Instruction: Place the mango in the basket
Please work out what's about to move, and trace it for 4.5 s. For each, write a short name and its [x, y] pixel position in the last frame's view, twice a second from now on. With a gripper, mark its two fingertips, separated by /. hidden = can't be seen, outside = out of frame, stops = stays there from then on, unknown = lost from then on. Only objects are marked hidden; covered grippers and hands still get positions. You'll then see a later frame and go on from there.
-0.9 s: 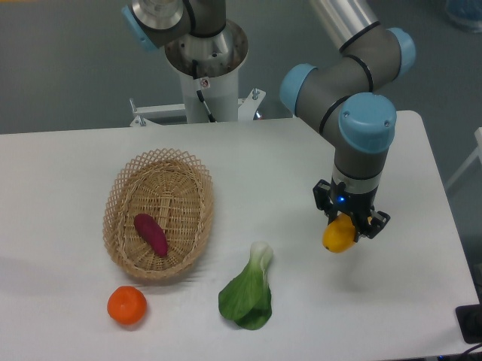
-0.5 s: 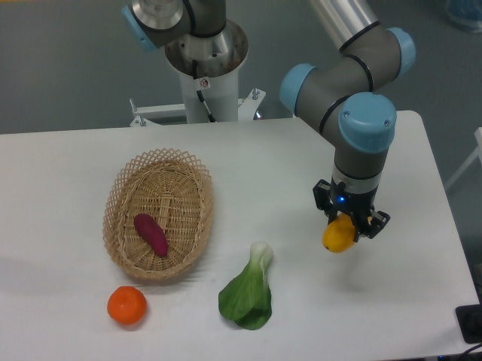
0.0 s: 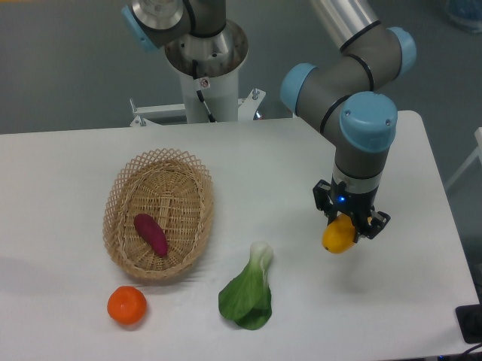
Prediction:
yellow mango: [346, 230] [328, 231] [276, 226] [225, 218] [193, 209] [180, 203] [174, 202] stops
gripper: [354, 235]/[336, 224] [338, 237]/[320, 226] [278, 236]/[262, 223] [224, 229]/[210, 216] [195, 218]/[183, 204] [178, 208]/[167, 193] [176, 213]/[156, 183] [208, 224]/[182, 196] [293, 222]/[262, 196] [364, 240]/[327, 215]

